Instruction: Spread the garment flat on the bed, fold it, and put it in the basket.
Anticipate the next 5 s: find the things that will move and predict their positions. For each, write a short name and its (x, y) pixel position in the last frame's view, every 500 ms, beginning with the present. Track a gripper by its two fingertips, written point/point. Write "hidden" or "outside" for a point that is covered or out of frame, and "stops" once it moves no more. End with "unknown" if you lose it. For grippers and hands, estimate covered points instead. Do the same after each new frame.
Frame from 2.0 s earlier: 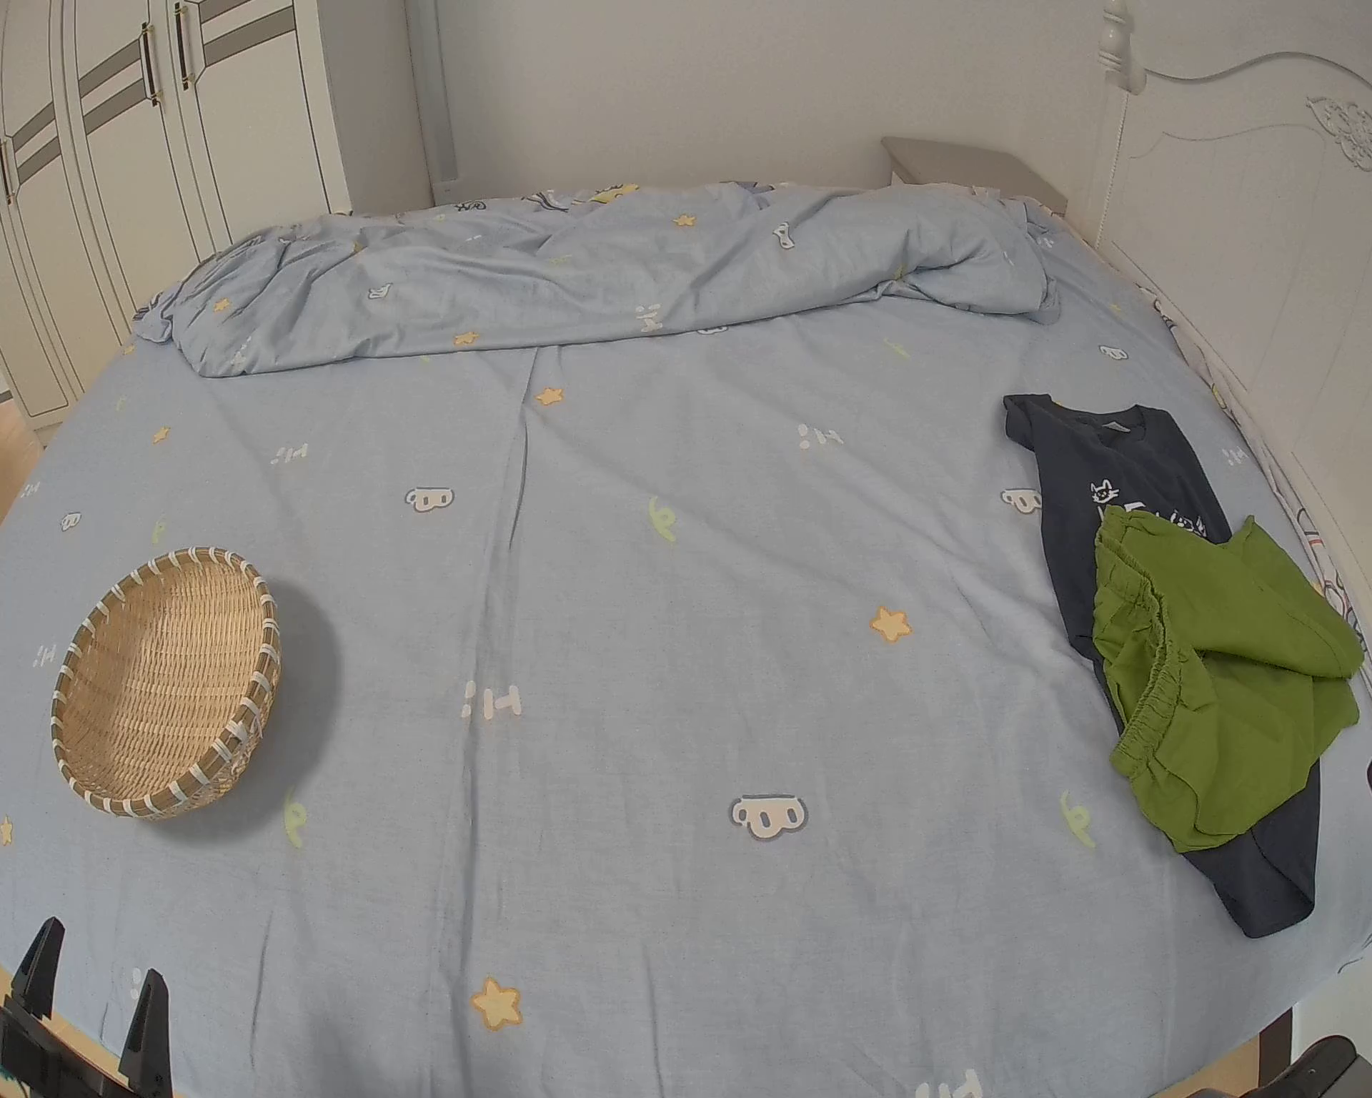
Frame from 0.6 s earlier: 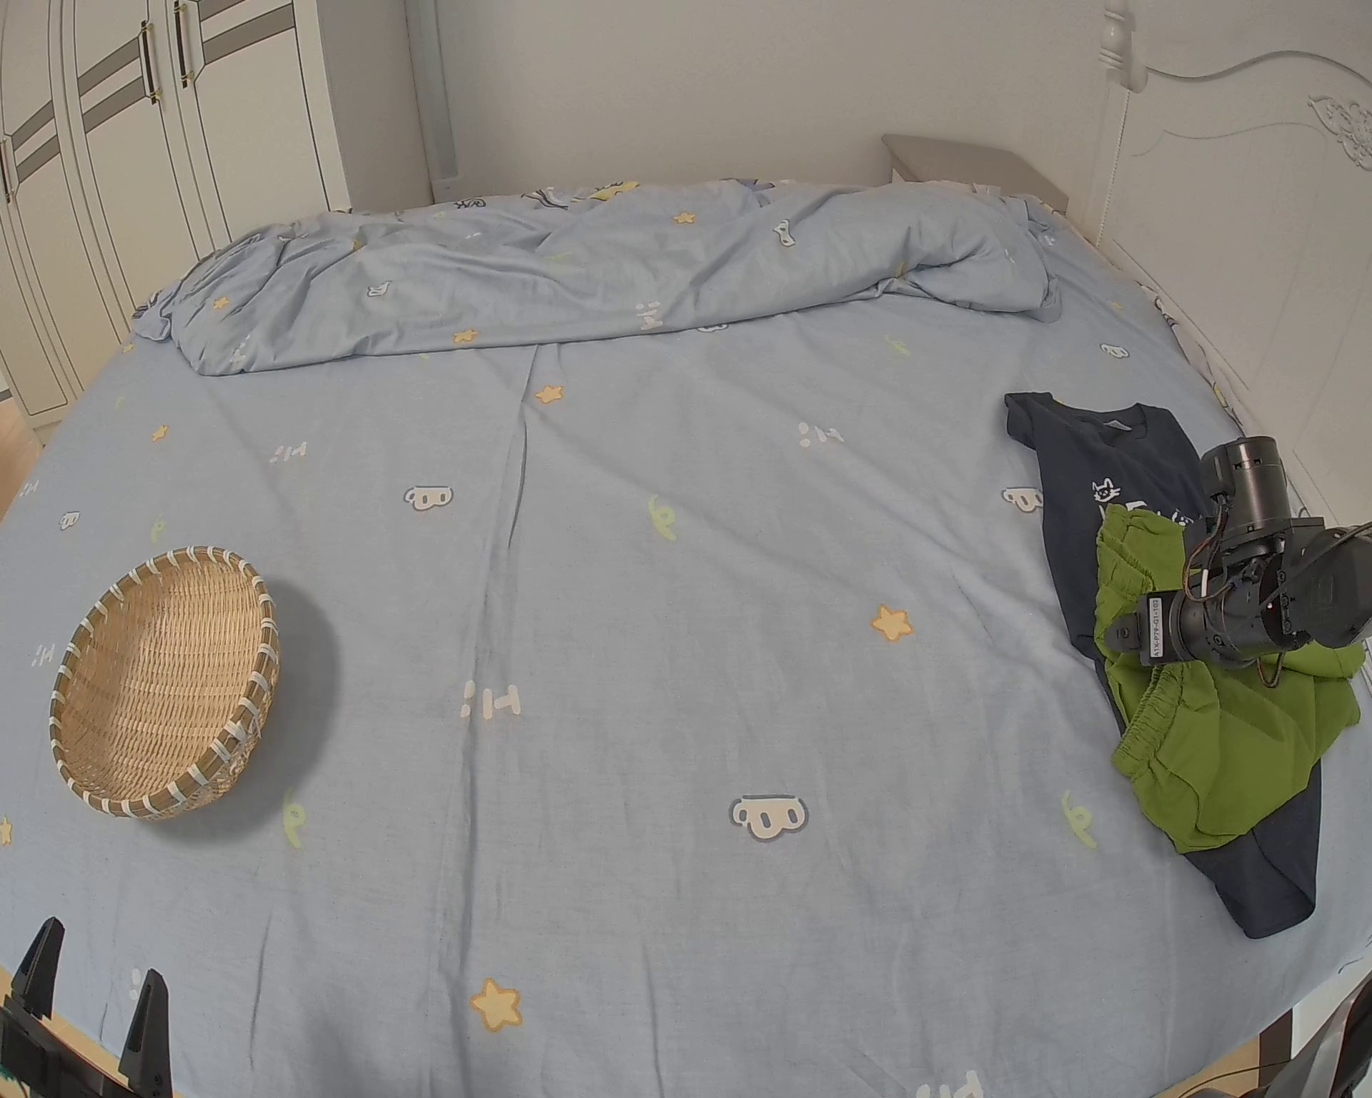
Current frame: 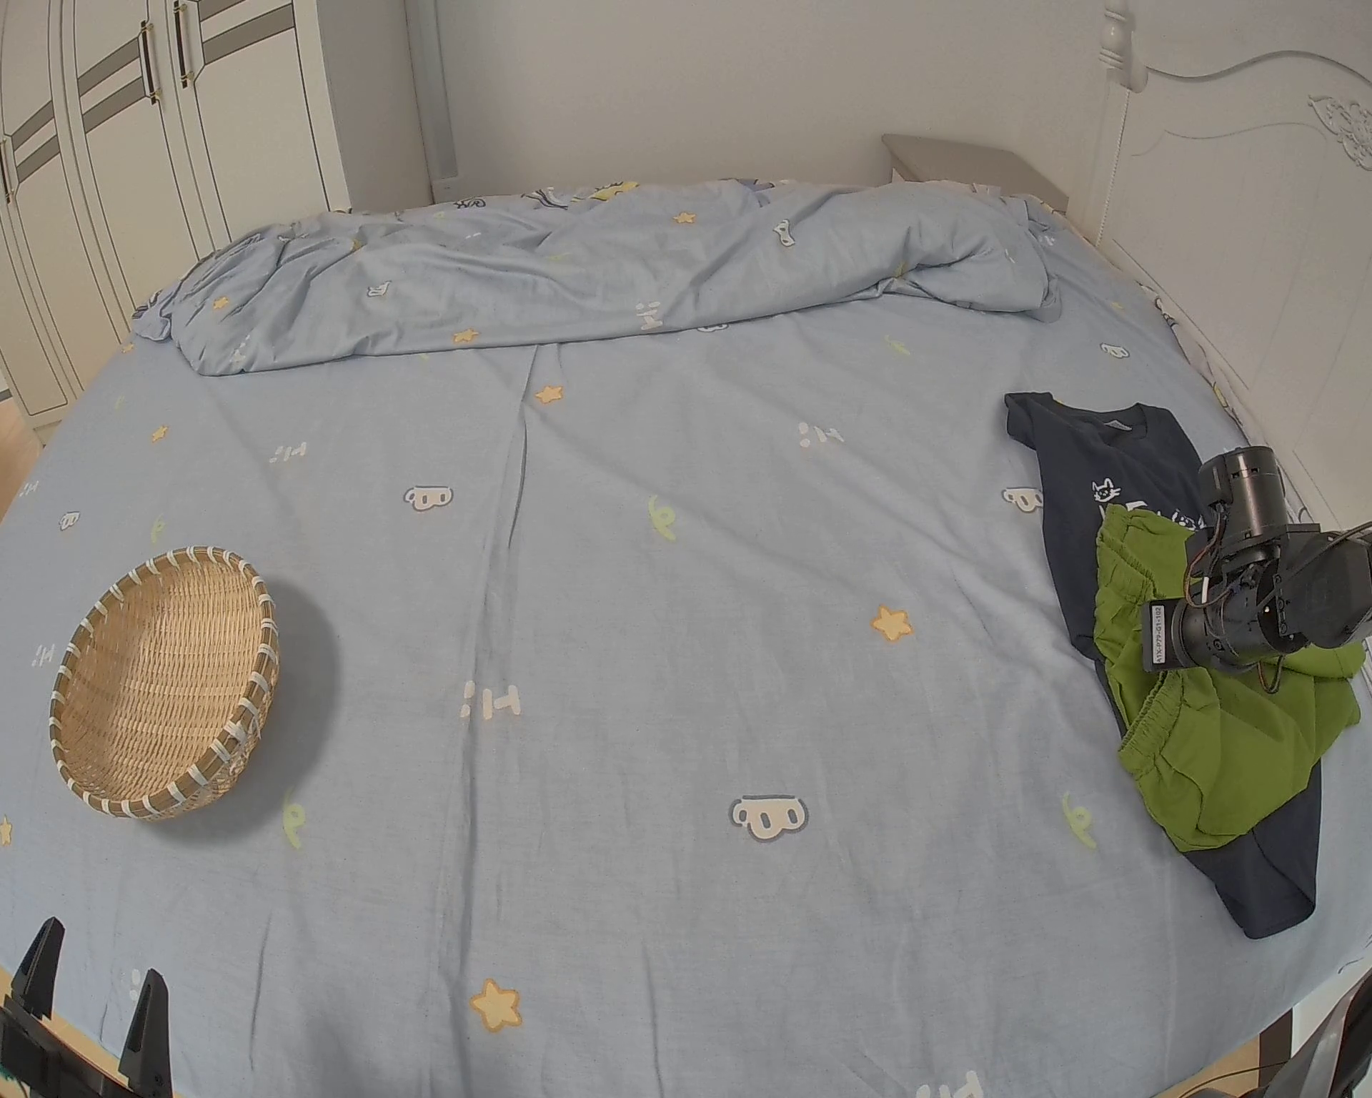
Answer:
green shorts: (1220, 669) (1233, 648) (1134, 674) (964, 729) (793, 780) (756, 797) stops
robot's left gripper: (58, 916)/(156, 970) (58, 916)/(156, 970) (58, 916)/(156, 970) (58, 916)/(156, 970) (58, 916)/(156, 970) (58, 916)/(156, 970) (59, 916)/(157, 971) (41, 899)/(139, 957) (51, 817)/(96, 891) (268, 801)/(336, 816) (365, 851)/(422, 845)
robot's right gripper: (1157, 641)/(1166, 640) (1149, 573)/(1159, 575) (1048, 509)/(1057, 514) (725, 451)/(743, 454) (555, 597)/(575, 594) (459, 719)/(616, 678) (749, 738)/(877, 719) (998, 794)/(1090, 794) (1019, 790)/(1106, 792) stops

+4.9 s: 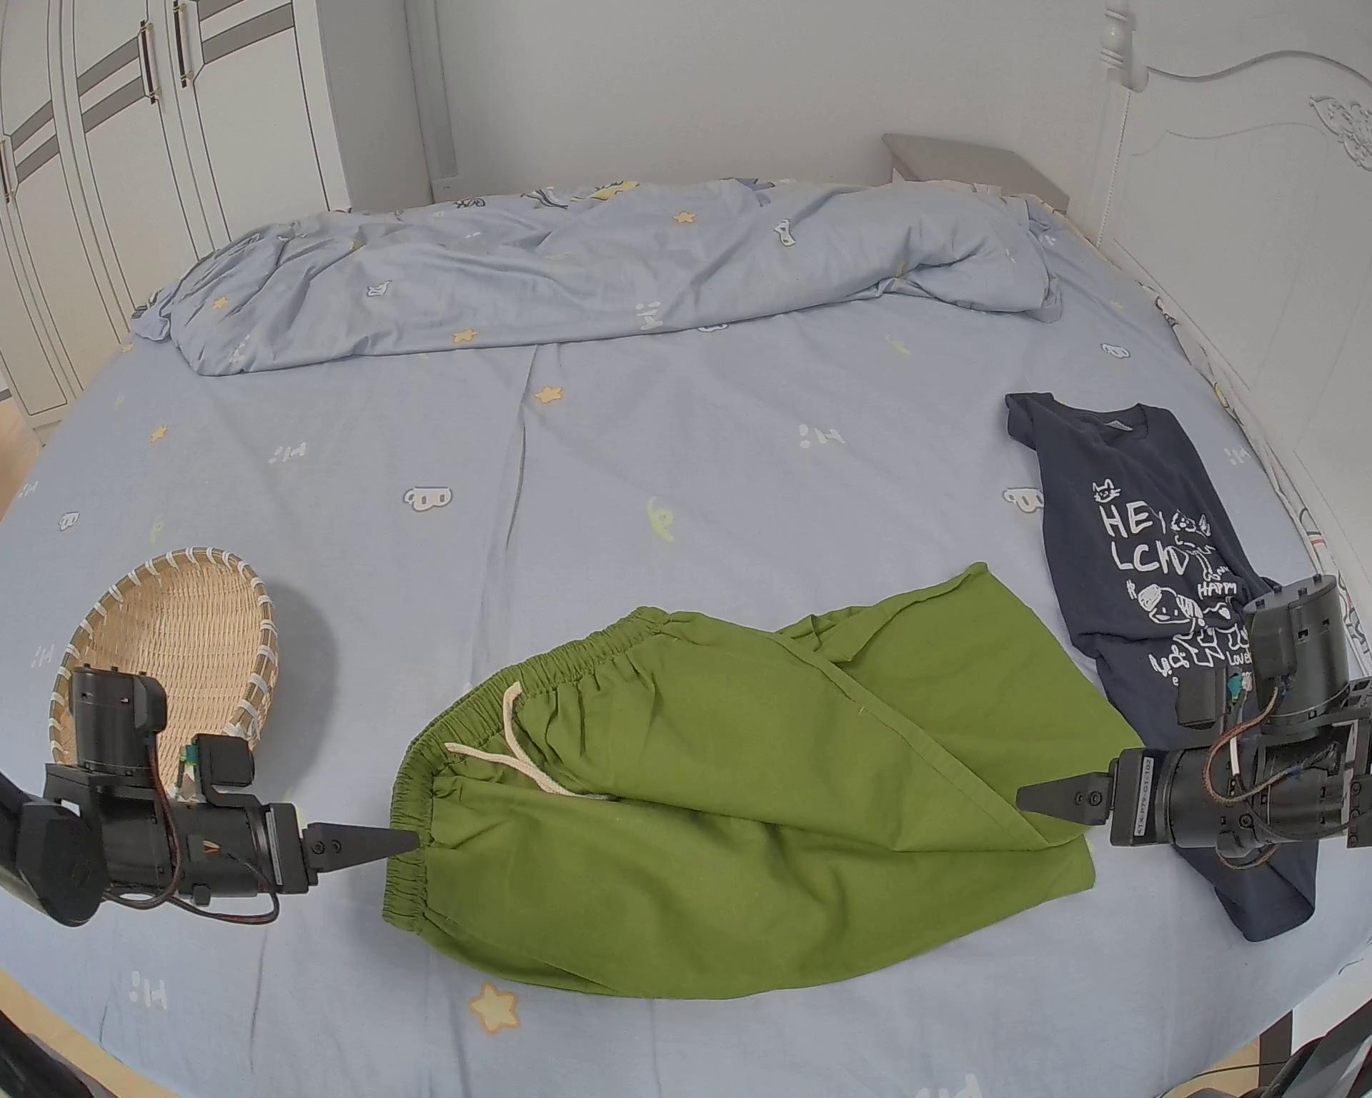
green shorts: (763, 794) (763, 794) (765, 794) (753, 786) (743, 785) (738, 785) (737, 785) (725, 797) (709, 811) (703, 851) (710, 875)
robot's left gripper: (355, 841)/(413, 837) (403, 879)/(461, 876) (427, 894)/(432, 894) (371, 867)/(377, 865) (362, 858)/(368, 857) (356, 848)/(361, 846) (357, 848)/(363, 846) (357, 847)/(362, 845) (325, 862)/(330, 860) (294, 942)/(299, 941) (306, 978)/(311, 977)
robot's right gripper: (1021, 797)/(1108, 800) (1021, 801)/(1107, 803) (1022, 810)/(1108, 812) (1029, 865)/(1102, 872) (1002, 881)/(1074, 889) (1003, 879)/(1060, 893) (991, 883)/(1044, 897) (1014, 902)/(1019, 903) (1025, 912)/(1030, 912) (1016, 958)/(1022, 957) (1023, 998)/(1030, 997)

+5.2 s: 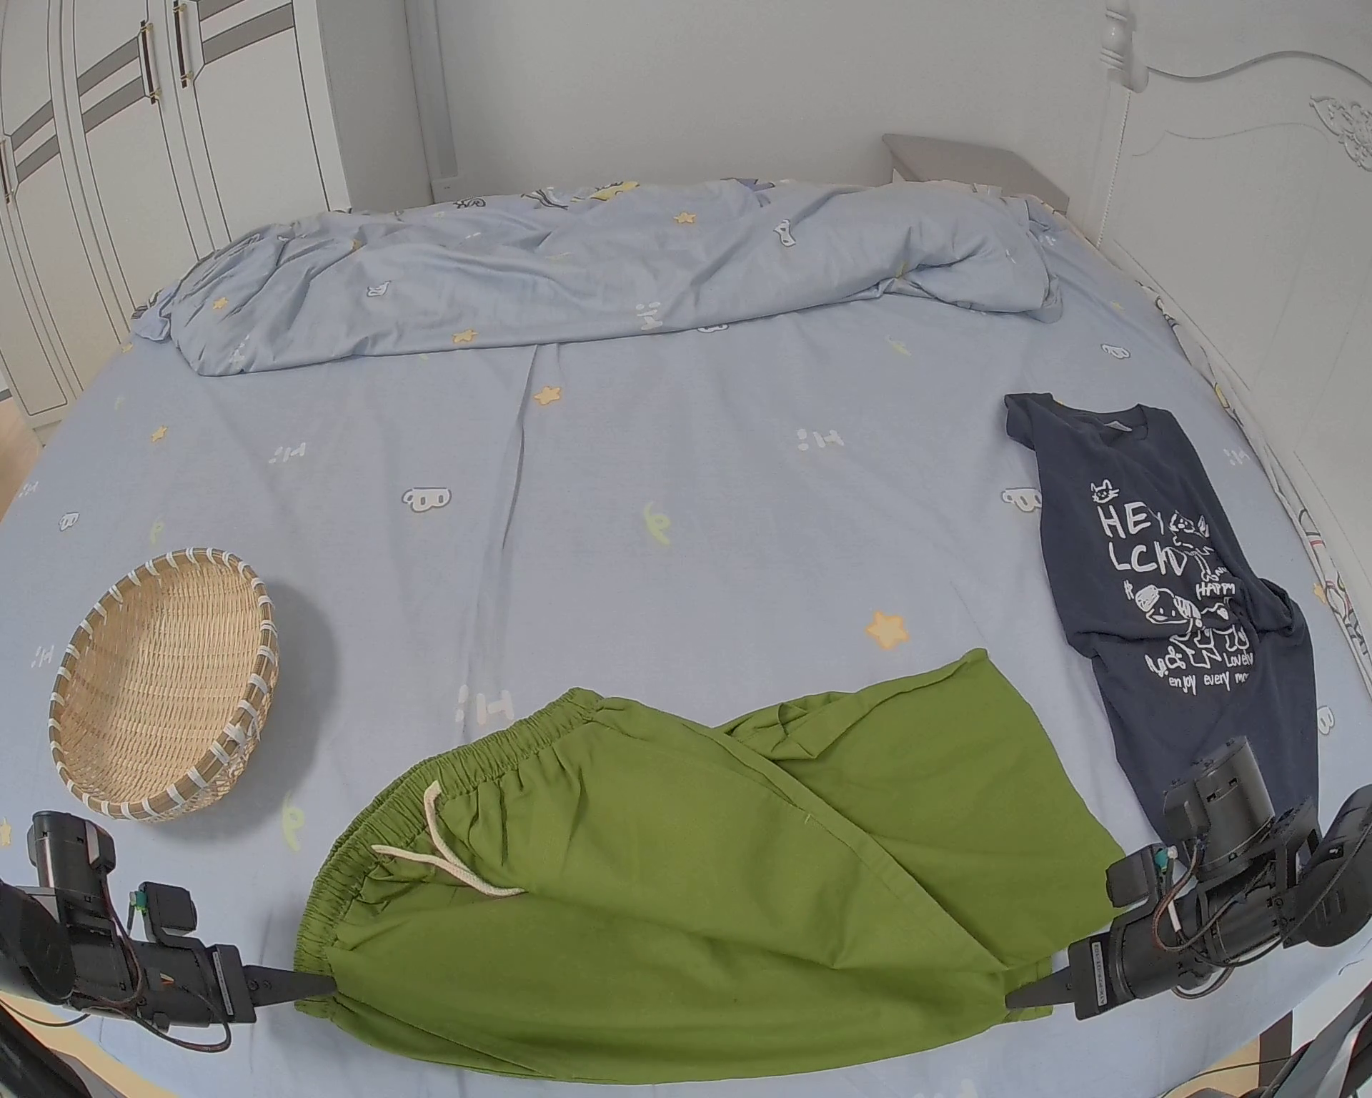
green shorts: (714, 881) (714, 881) (714, 881) (714, 881) (714, 881) (714, 882) (698, 873) (681, 864) stops
robot's left gripper: (299, 985)/(329, 980) (251, 904)/(306, 896) (258, 704)/(312, 676) (443, 617)/(511, 588) (523, 694)/(603, 677) (567, 714)/(583, 712) (544, 685)/(551, 684) (420, 633)/(426, 630) (431, 663)/(437, 661) stops
robot's right gripper: (1012, 1000)/(1027, 996) (994, 974)/(1069, 955) (1054, 857)/(1122, 848) (1072, 746)/(1139, 747) (1057, 766)/(1126, 766) (1052, 771)/(1122, 771) (1051, 757)/(1120, 759) (1051, 730)/(1120, 744) (1049, 758)/(1109, 779) (1045, 765)/(1094, 786) (1073, 764)/(1077, 765)

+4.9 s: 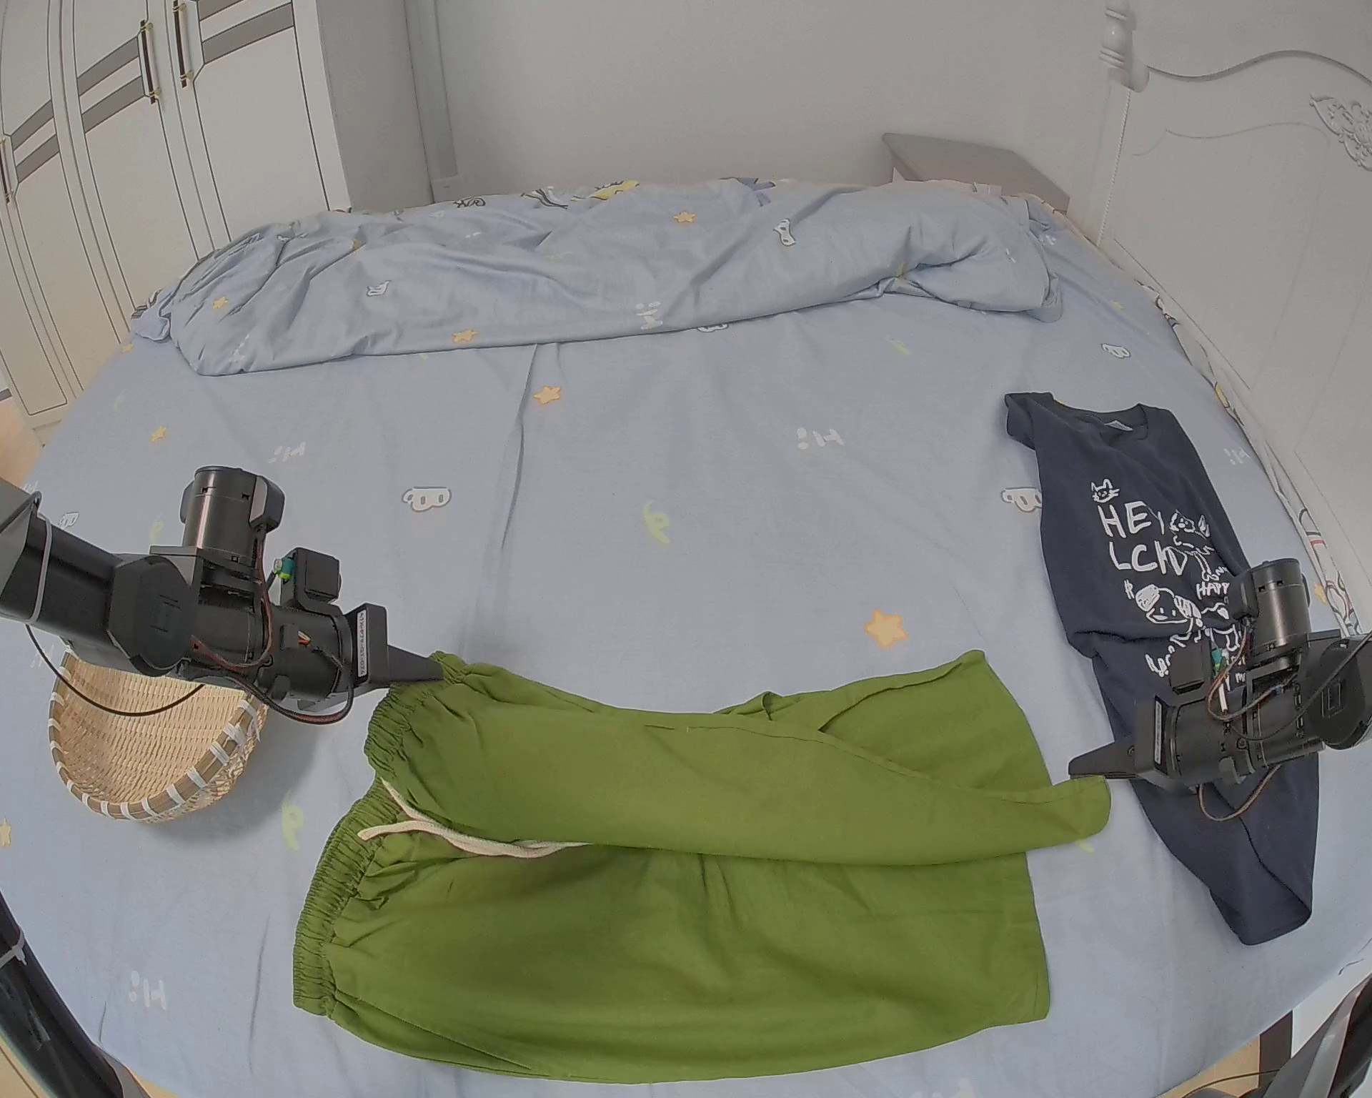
green shorts: (680, 871) (680, 860) (682, 811) (679, 783) (675, 755) (665, 763) stops
robot's left gripper: (431, 670)/(438, 668) (416, 643)/(422, 641) (374, 575)/(380, 572) (364, 555)/(370, 552) (366, 540)/(372, 538) (355, 530)/(361, 528) (347, 537)/(383, 523) (339, 543)/(411, 517) (339, 607)/(414, 578) (307, 815)/(367, 783) (290, 887)/(341, 852)
robot's right gripper: (1072, 769)/(1076, 771) (1071, 677)/(1076, 679) (993, 504)/(999, 505) (955, 443)/(961, 444) (932, 425)/(938, 426) (913, 495)/(919, 495) (897, 511)/(937, 513) (899, 439)/(980, 460) (967, 482)/(1045, 522) (1010, 731)/(1082, 762) (993, 830)/(1063, 848)

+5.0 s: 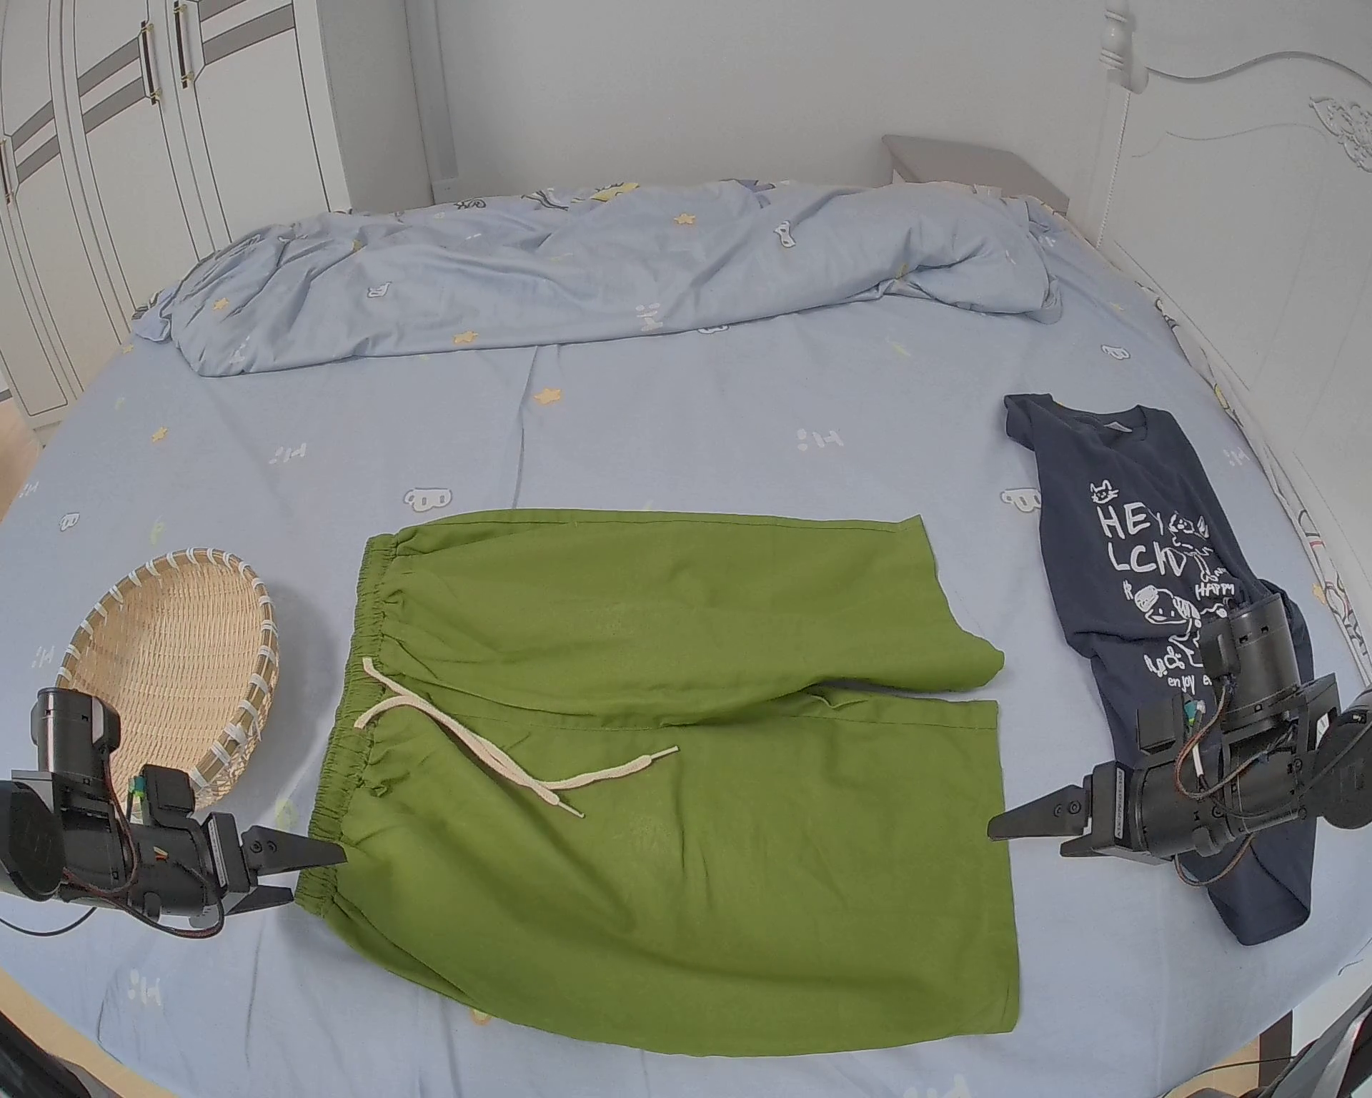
green shorts: (665, 768) (665, 768) (665, 768) (667, 773) (666, 785) (662, 787) (660, 787) (660, 787) (660, 787) (667, 795) (680, 816)
robot's left gripper: (290, 887)/(341, 852) (312, 895)/(362, 861) (326, 900)/(368, 863) (331, 894)/(335, 890) (318, 942)/(322, 938) (308, 931)/(312, 928) (305, 926)/(309, 922) (306, 924)/(310, 921) (305, 923)/(309, 920) (306, 926)/(310, 923) (296, 977)/(301, 974)
robot's right gripper: (993, 830)/(1063, 848) (1001, 816)/(1070, 834) (1003, 815)/(1071, 833) (1003, 822)/(1072, 839) (1024, 878)/(1089, 888) (1009, 960)/(1063, 960) (964, 1028)/(1024, 1010) (944, 1040)/(1001, 1019) (955, 1031)/(987, 1022) (989, 1023)/(993, 1022) (1039, 1079)/(1044, 1077)

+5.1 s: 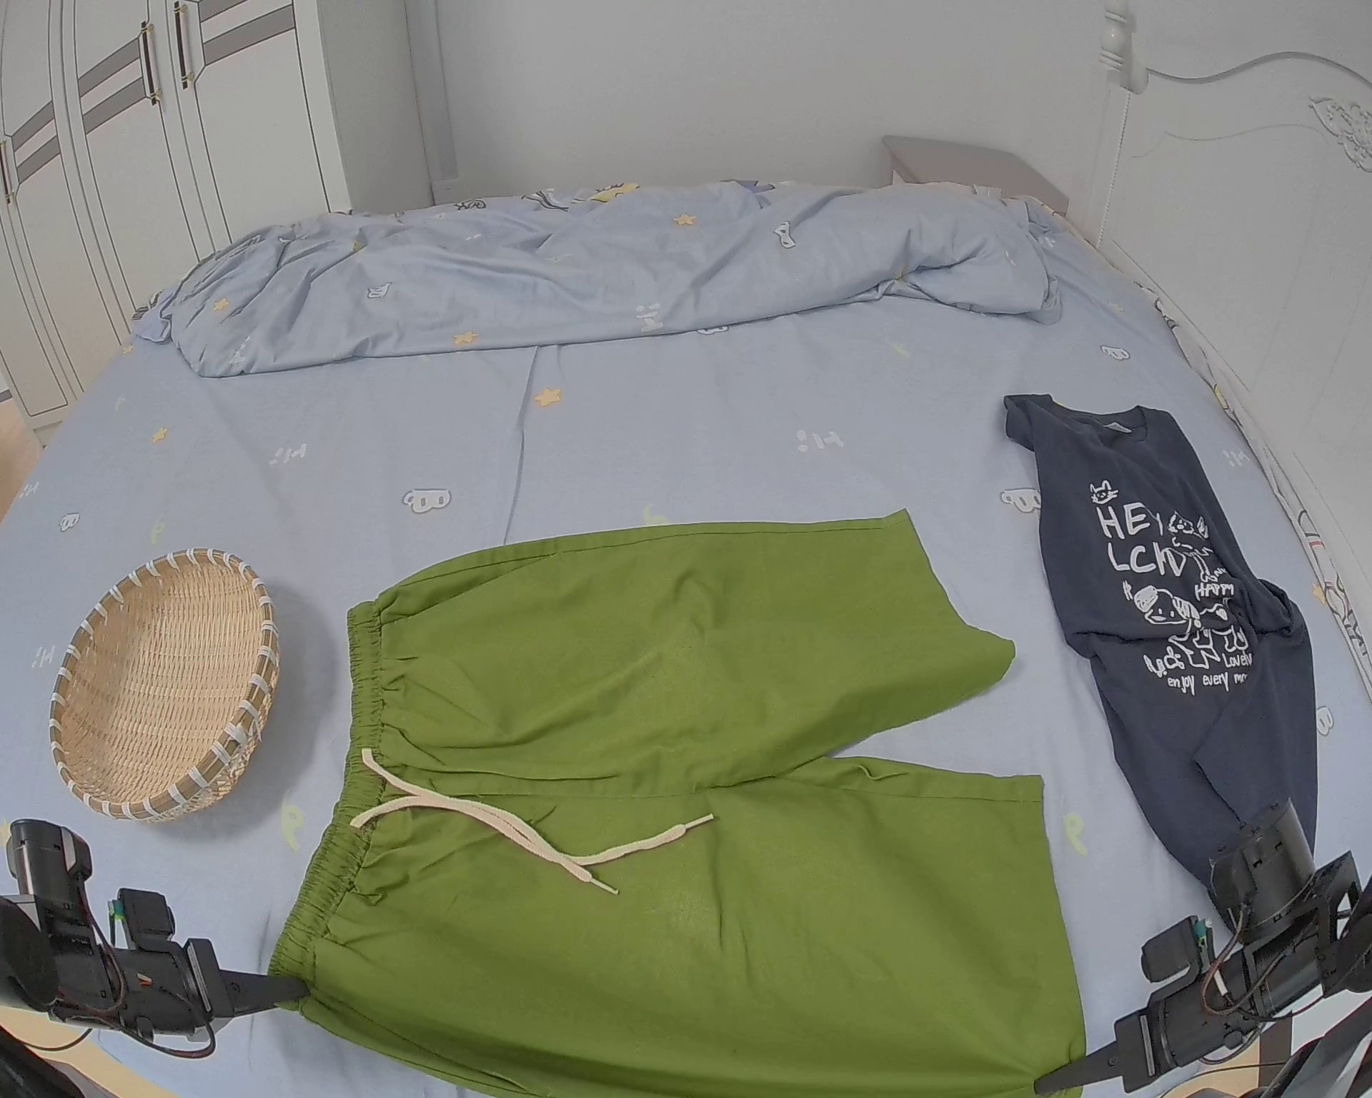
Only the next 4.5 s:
green shorts: (682, 819) (682, 821) (670, 768) (662, 685) (671, 641) (673, 630) (674, 633) (673, 641) (670, 654) (669, 656)
robot's left gripper: (296, 985)/(301, 982) (294, 1006)/(299, 1004) (246, 895)/(251, 892) (214, 714)/(219, 707) (278, 614)/(284, 606) (301, 604)/(307, 596) (312, 614)/(318, 606) (326, 622)/(331, 614) (319, 636)/(361, 586) (348, 643)/(411, 575)
robot's right gripper: (1043, 1085)/(1048, 1084) (1061, 1064)/(1066, 1062) (1070, 838)/(1075, 837) (1040, 556)/(1046, 558) (1000, 461)/(1006, 464) (959, 442)/(965, 445) (937, 442)/(943, 444) (929, 464)/(936, 466) (889, 477)/(959, 499) (885, 501)/(967, 526)

